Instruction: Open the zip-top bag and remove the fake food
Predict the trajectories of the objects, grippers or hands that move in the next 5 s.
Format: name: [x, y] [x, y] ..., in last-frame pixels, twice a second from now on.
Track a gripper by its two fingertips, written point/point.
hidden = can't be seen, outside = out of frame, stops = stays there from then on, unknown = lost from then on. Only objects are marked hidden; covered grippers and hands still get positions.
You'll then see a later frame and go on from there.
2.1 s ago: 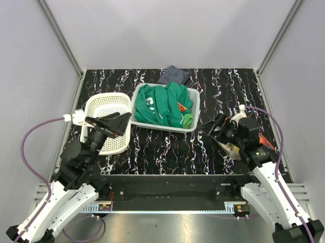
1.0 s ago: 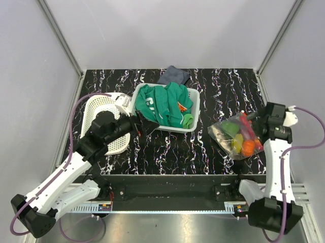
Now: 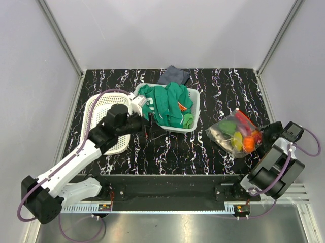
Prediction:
clear zip-top bag of fake food: [235, 134] [226, 129] [231, 118] [234, 108] [229, 106] [228, 105] [226, 106] [223, 110] [221, 116] [209, 126] [209, 130]
round red fake fruit: [256, 136] [237, 122] [238, 107] [234, 96] [228, 93] [226, 92] [223, 92] [223, 99] [226, 112] [211, 122] [210, 127]
red fake chili pepper: [243, 123] [227, 117] [226, 108] [223, 100] [216, 99] [215, 98] [212, 100] [214, 109] [218, 124] [207, 134] [207, 140]
robot's left gripper: [156, 128]/[166, 132] [163, 120]/[173, 124] [181, 110]/[190, 111] [188, 101]/[197, 102] [198, 93]/[202, 94] [201, 93]/[204, 95] [202, 90]/[202, 92] [199, 96]/[199, 96] [200, 106]/[200, 106] [194, 114]/[194, 114] [190, 121]/[190, 121]
robot's right gripper: [257, 129]/[260, 142] [245, 124]/[246, 125] [246, 109]/[246, 109] [241, 99]/[241, 99] [240, 95]/[240, 95] [239, 94]/[239, 94] [237, 95]/[237, 95] [237, 96]/[238, 98] [236, 98]/[249, 105] [233, 97]/[249, 103] [196, 108]/[203, 107]

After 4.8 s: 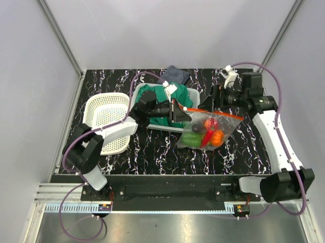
clear zip-top bag of fake food: [209, 129] [208, 134] [208, 136] [208, 137] [206, 138] stops
round red fake fruit: [210, 125] [210, 130] [211, 131] [210, 131] [209, 133] stops
red fake chili pepper: [207, 138] [207, 145] [207, 146] [207, 145] [204, 146] [202, 147] stops
robot's left gripper: [191, 119]/[191, 119] [189, 126]/[189, 126] [189, 126]/[189, 126] [187, 124]/[190, 126] [186, 122]/[186, 122] stops
robot's right gripper: [199, 107]/[209, 105] [193, 112]/[197, 111] [189, 118]/[189, 118] [190, 116]/[190, 116] [189, 118]/[191, 116] [184, 116]/[189, 113] [185, 113]/[190, 111] [187, 112]/[188, 112] [184, 112]/[188, 111] [183, 113]/[187, 111] [183, 111]/[184, 111]

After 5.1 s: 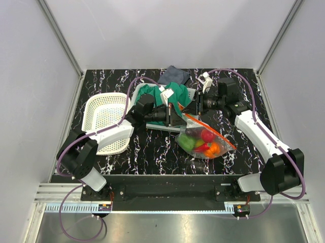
clear zip-top bag of fake food: [204, 138] [204, 138] [204, 138] [205, 138] [205, 138] [203, 140] [187, 139] [170, 137] [165, 137] stops
round red fake fruit: [207, 135] [208, 135] [208, 135] [208, 135] [208, 135] [205, 136] [191, 137] [173, 135] [168, 135] stops
red fake chili pepper: [202, 147] [202, 147] [202, 147] [202, 147] [202, 147] [200, 148] [184, 148] [169, 147] [163, 146] stops
robot's left gripper: [187, 124]/[187, 124] [188, 123]/[188, 123] [186, 123]/[189, 124] [190, 119]/[191, 119] [191, 120]/[191, 120] [187, 120]/[187, 120] [170, 116]/[170, 116] [146, 115]/[146, 115] [145, 116]/[145, 116] [147, 117]/[147, 117] [147, 118]/[147, 118]
robot's right gripper: [182, 111]/[185, 111] [182, 112]/[184, 111] [183, 112]/[184, 112] [184, 112]/[184, 111] [185, 111]/[185, 111] [187, 116]/[187, 116] [190, 125]/[190, 125] [193, 136]/[193, 136] [189, 134]/[197, 133] [171, 123]/[179, 120] [162, 123]/[166, 120]

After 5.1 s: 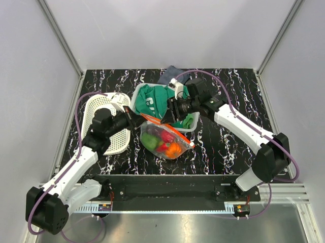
clear zip-top bag of fake food: [165, 138] [164, 139] [170, 141] [180, 146] [181, 147] [181, 146] [179, 145] [175, 144] stops
round red fake fruit: [168, 136] [167, 139] [170, 143] [175, 147] [175, 147] [176, 147] [175, 146] [172, 144] [175, 143] [176, 143] [178, 145]
red fake chili pepper: [163, 147] [162, 149] [164, 152] hidden hidden hidden hidden [170, 151] stops
robot's left gripper: [147, 118]/[147, 118] [148, 120]/[148, 120] [150, 118]/[155, 120] [167, 133]/[169, 135] [158, 130]/[169, 128] [167, 127]/[168, 127] [161, 126]/[161, 126] [161, 130]/[161, 130] [168, 128]/[170, 130] [181, 129]/[182, 129] [179, 135]/[182, 137]
robot's right gripper: [161, 123]/[166, 121] [170, 134]/[170, 134] [181, 133]/[181, 133] [176, 132]/[176, 132] [179, 133]/[179, 133] [180, 135]/[180, 135] [187, 133]/[187, 133] [192, 133]/[192, 133] stops

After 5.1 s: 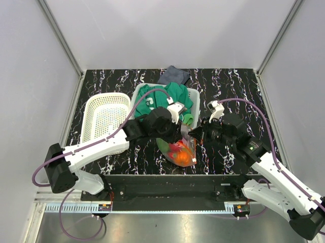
clear zip-top bag of fake food: [177, 145] [175, 147] [174, 149] [173, 150] [172, 150] [171, 149] [171, 149] [171, 149] [171, 149] [172, 150] [174, 153]
round red fake fruit: [178, 145] [173, 147] [169, 150] [167, 151] hidden [115, 138] [115, 138] [114, 139] hidden [114, 135] [117, 136]
red fake chili pepper: [172, 151] [169, 153] [166, 156] [164, 158] [165, 160] [165, 160] [165, 160] [165, 160] [165, 160] [165, 160] hidden
robot's left gripper: [179, 136]/[182, 138] [172, 139]/[181, 144] [166, 141]/[177, 148] [165, 144]/[175, 150] [156, 128]/[167, 134] [111, 124]/[122, 121] [107, 142]/[118, 135] [117, 136]/[128, 130] [162, 135]/[166, 137] [170, 142]/[173, 144] [164, 159]/[169, 162]
robot's right gripper: [189, 133]/[189, 133] [189, 133]/[189, 133] [188, 137]/[188, 137] [185, 137]/[185, 137] [184, 138]/[184, 138] stops

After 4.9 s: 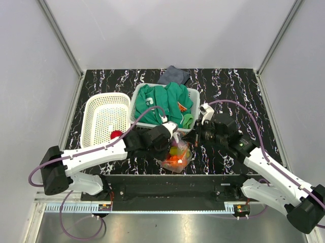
clear zip-top bag of fake food: [173, 152] [176, 154] [176, 156] [178, 154] [178, 152] [178, 151] [178, 148] [173, 143] [174, 143] [174, 143] [180, 146]
red fake chili pepper: hidden hidden hidden [171, 156] hidden hidden [165, 140] [144, 137] [144, 135] [145, 133] hidden
robot's left gripper: [165, 155]/[168, 157] [162, 163]/[170, 167] [165, 166]/[168, 168] [165, 159]/[168, 160] [169, 148]/[172, 150] [167, 145]/[170, 147] [158, 144]/[161, 146] [134, 145]/[138, 146] [128, 143]/[131, 145] [139, 148]/[142, 151] [116, 117]/[121, 117]
robot's right gripper: [183, 138]/[183, 138] [182, 142]/[182, 142] [182, 144]/[182, 144] [182, 143]/[182, 143] [181, 144]/[181, 144] [178, 144]/[178, 144] [180, 140]/[180, 140] [182, 139]/[182, 139] [183, 139]/[183, 139] [188, 132]/[188, 132] [197, 134]/[197, 134]

